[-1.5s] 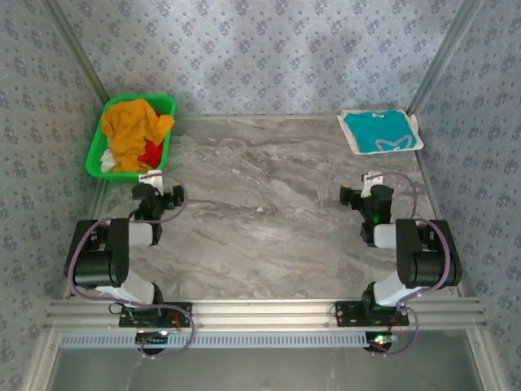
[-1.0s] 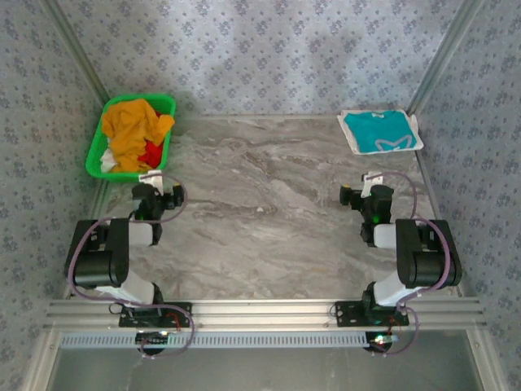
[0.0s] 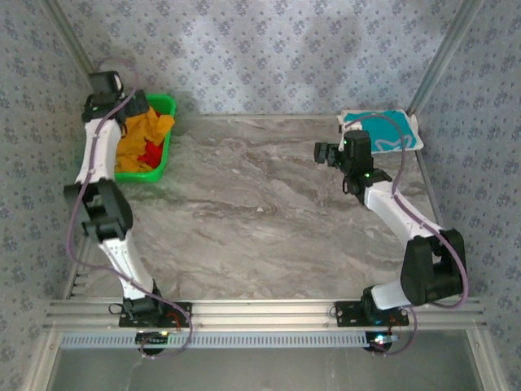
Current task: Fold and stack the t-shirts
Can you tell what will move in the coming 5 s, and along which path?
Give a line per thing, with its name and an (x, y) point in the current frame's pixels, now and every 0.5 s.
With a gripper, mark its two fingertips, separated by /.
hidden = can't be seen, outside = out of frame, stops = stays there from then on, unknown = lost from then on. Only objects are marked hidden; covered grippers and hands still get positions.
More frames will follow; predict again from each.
orange printed t-shirt: (133, 132) (134, 132) (135, 132) (156, 113) (181, 89) (213, 89) (267, 187) stops
robot's left gripper: (110, 108)/(139, 100) (127, 123)/(147, 117) (133, 127)/(136, 126) (133, 104)/(133, 104) (134, 10)/(134, 10) (198, 5)/(198, 5) (243, 88)/(266, 93) (195, 167)/(219, 167) (217, 220)/(237, 221) (229, 224)/(229, 224) (218, 214)/(226, 215)
robot's right gripper: (322, 145)/(352, 146) (327, 146)/(358, 148) (329, 148)/(360, 151) (329, 148)/(359, 152) (328, 146)/(358, 150) (334, 140)/(365, 145) (342, 137)/(372, 144) (279, 184)/(298, 172) (267, 229)/(280, 209) (275, 204)/(276, 203) (301, 171)/(302, 171)

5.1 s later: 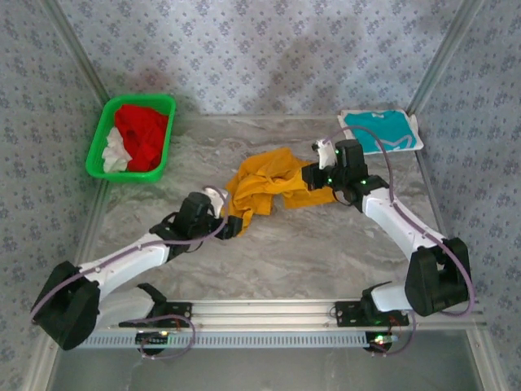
orange printed t-shirt: (267, 184) (272, 185) (276, 185) (281, 186) (284, 199) (275, 193) (275, 205) stops
robot's left gripper: (224, 214)/(240, 220) (242, 222)/(243, 222) (206, 185)/(206, 185) (189, 178)/(189, 178) (171, 154)/(171, 154) (192, 121)/(192, 121) (193, 92)/(208, 96) (207, 113)/(230, 118) (198, 186)/(218, 188) (209, 201)/(228, 201) (204, 218)/(222, 215)
robot's right gripper: (301, 171)/(302, 170) (305, 161)/(306, 161) (332, 139)/(332, 140) (376, 129)/(376, 129) (415, 126)/(416, 126) (363, 81)/(364, 81) (342, 80)/(352, 86) (338, 132)/(350, 138) (330, 138)/(340, 144) (320, 146)/(328, 153) (315, 154)/(322, 161)

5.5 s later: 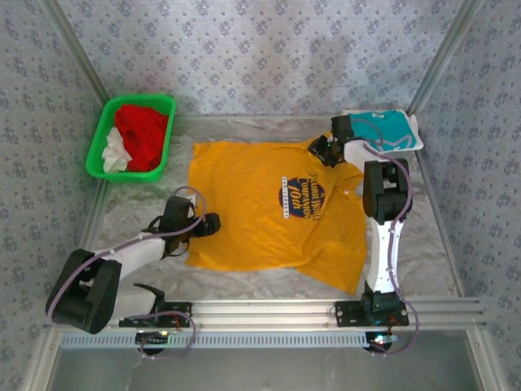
robot's right gripper: (310, 151)/(317, 157) (312, 156)/(317, 162) (316, 146)/(317, 148) (316, 155)/(322, 160) (316, 152)/(316, 153) (317, 158)/(321, 163) (315, 151)/(319, 156) (313, 151)/(316, 154) (311, 136)/(311, 137) (310, 151)/(315, 157) (313, 153)/(318, 160)

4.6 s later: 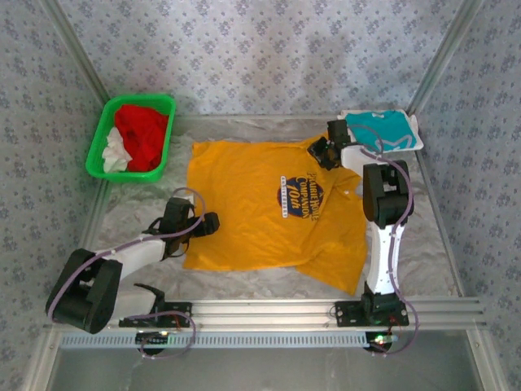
orange printed t-shirt: (275, 207) (275, 207) (275, 207) (275, 206) (275, 204) (275, 204) (274, 204) (272, 203) (272, 201) (272, 200) (272, 191)
robot's left gripper: (194, 223)/(214, 219) (193, 224)/(214, 219) (193, 224)/(214, 219) (193, 224)/(214, 219) (193, 224)/(213, 219) (190, 224)/(211, 219) (187, 227)/(208, 219) (183, 227)/(203, 217) (184, 223)/(204, 214) (190, 207)/(203, 201) (205, 171)/(217, 164)
robot's right gripper: (311, 151)/(316, 158) (313, 155)/(318, 162) (313, 154)/(316, 159) (316, 149)/(317, 150) (309, 100)/(314, 106) (321, 105)/(327, 110) (324, 128)/(326, 129) (317, 122)/(318, 123) (325, 102)/(326, 103) (325, 154)/(326, 154) (331, 161)/(331, 162)

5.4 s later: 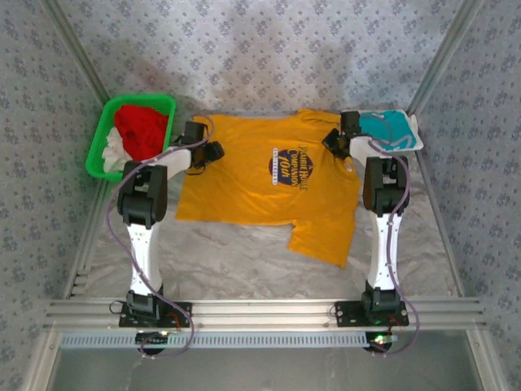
orange printed t-shirt: (274, 174) (274, 174) (274, 174) (274, 174) (274, 174) (274, 174) (274, 174) (274, 175) (270, 180) (269, 187) (268, 183)
robot's left gripper: (205, 160)/(218, 153) (171, 184)/(189, 174) (174, 232)/(190, 220) (174, 222)/(190, 213) (180, 217)/(183, 215) (180, 211)/(180, 211) (181, 213)/(181, 213) (180, 213)/(180, 213) (176, 220)/(176, 220) (175, 235)/(175, 235) (175, 212)/(175, 212)
robot's right gripper: (329, 145)/(330, 145) (328, 156)/(334, 160) (314, 201)/(328, 204) (314, 196)/(328, 199) (316, 195)/(330, 199) (336, 232)/(351, 243) (335, 254)/(349, 267) (343, 255)/(344, 256) (352, 250)/(352, 250) (366, 249)/(366, 249) (361, 211)/(361, 212)

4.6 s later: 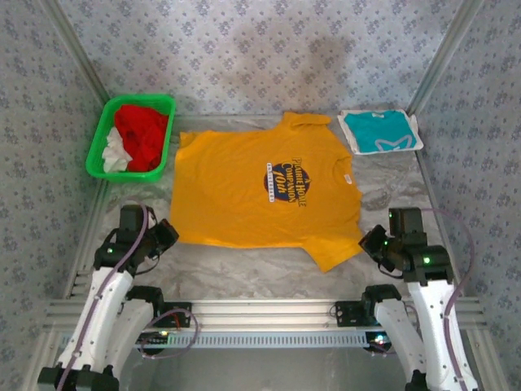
orange printed t-shirt: (269, 188) (268, 180) (267, 173) (267, 172) (268, 175) (267, 177) (267, 172) (266, 170) stops
robot's left gripper: (175, 234)/(175, 234) (174, 208)/(174, 208) (170, 197)/(170, 197) (175, 193)/(175, 193) (176, 224)/(176, 224) (174, 227)/(174, 227) (171, 208)/(171, 208) (171, 194)/(171, 194) (173, 186)/(173, 186) (166, 168)/(180, 162) (179, 207)/(193, 201)
robot's right gripper: (365, 244)/(366, 244) (361, 206)/(362, 206) (361, 184)/(361, 185) (360, 177)/(360, 178) (363, 201)/(364, 201) (361, 199)/(362, 200) (361, 180)/(361, 181) (360, 171)/(361, 172) (357, 164)/(358, 164) (353, 126)/(365, 137) (330, 184)/(341, 192)

